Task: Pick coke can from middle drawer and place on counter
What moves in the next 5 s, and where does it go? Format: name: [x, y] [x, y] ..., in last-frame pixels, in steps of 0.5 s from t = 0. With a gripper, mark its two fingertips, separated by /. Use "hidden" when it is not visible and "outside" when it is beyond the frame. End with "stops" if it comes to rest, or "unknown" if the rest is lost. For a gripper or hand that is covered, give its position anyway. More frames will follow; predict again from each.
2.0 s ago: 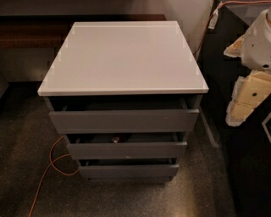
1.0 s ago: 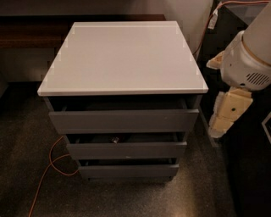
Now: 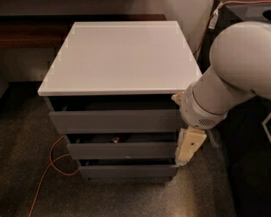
robot gripper: [172, 97]/[180, 164] [165, 103]/[171, 168] [163, 105]/[169, 170] [158, 113]/[163, 175] [152, 120]/[155, 177] [145, 126]/[146, 178] [139, 131]/[138, 178] [138, 134]/[136, 180] [136, 137]/[134, 181] [134, 139]/[133, 181] [133, 138]/[132, 178]

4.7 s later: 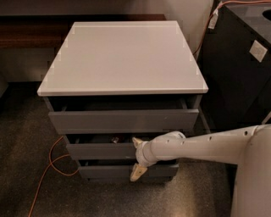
red coke can: [119, 136] [119, 136] [119, 136] [119, 136] [119, 136] [119, 137] [119, 138] [119, 142] [119, 147] stops
gray drawer: [126, 139] [126, 139] [126, 139] [126, 139] [126, 139] [126, 140] [126, 141] [126, 144] [126, 147] stops
robot gripper: [133, 139]/[132, 180] [132, 138]/[131, 178] [133, 137]/[131, 174] [134, 136]/[131, 171] [136, 134]/[131, 167] [134, 138]/[131, 161] [132, 142]/[131, 154] [130, 147]/[130, 158] [127, 154]/[127, 163] stops

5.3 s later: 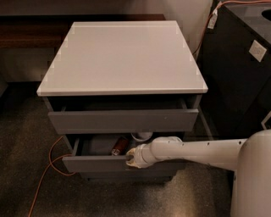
robot gripper: [127, 154]/[127, 162] [127, 154]/[127, 162] [127, 154]/[127, 162] [127, 154]/[127, 162] [127, 154]/[126, 163] [126, 152]/[126, 169] [125, 148]/[127, 188] [122, 151]/[128, 194] [121, 154]/[126, 188] [120, 158]/[123, 180] [120, 159]/[122, 173]

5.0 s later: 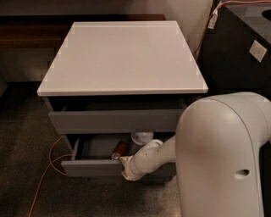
robot gripper: [120, 159]/[122, 173] [120, 159]/[122, 173] [120, 159]/[122, 173] [120, 158]/[123, 177] [119, 157]/[125, 186] [118, 156]/[127, 196] [113, 157]/[122, 204] [113, 154]/[121, 201] [113, 151]/[120, 198] [118, 145]/[123, 189] [120, 140]/[124, 182]

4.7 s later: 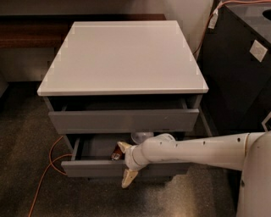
red coke can: [120, 151] [120, 151] [120, 151] [120, 151] [120, 151] [120, 151] [120, 151] [120, 152] [119, 154] [119, 161] [118, 166]
gray drawer: [126, 150] [126, 150] [126, 150] [126, 150] [126, 150] [126, 150] [126, 150] [126, 151] [126, 153] [126, 158] [126, 162]
white bowl: [142, 136] [142, 136] [142, 136] [142, 136] hidden hidden hidden [142, 136] [142, 138] [142, 144] [143, 149]
robot gripper: [119, 143]/[124, 187] [121, 139]/[125, 180] [121, 142]/[123, 169] [121, 146]/[122, 158] [122, 148]/[124, 151] [124, 147]/[124, 151] [123, 150]/[124, 153] [123, 154]/[124, 157] [122, 158]/[124, 161] [121, 166]/[123, 170] [119, 173]/[121, 176]

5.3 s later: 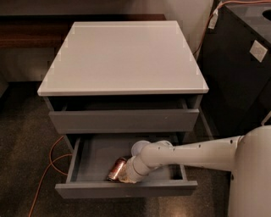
red coke can: [117, 170] [117, 171] [117, 173] [118, 173] stops
robot gripper: [119, 177]/[121, 181] [118, 179]/[120, 183] [117, 181]/[119, 185] [114, 176]/[117, 180] [113, 171]/[116, 175] [111, 165]/[118, 175] [106, 159]/[122, 184] [104, 155]/[126, 185] [104, 158]/[130, 186] stops

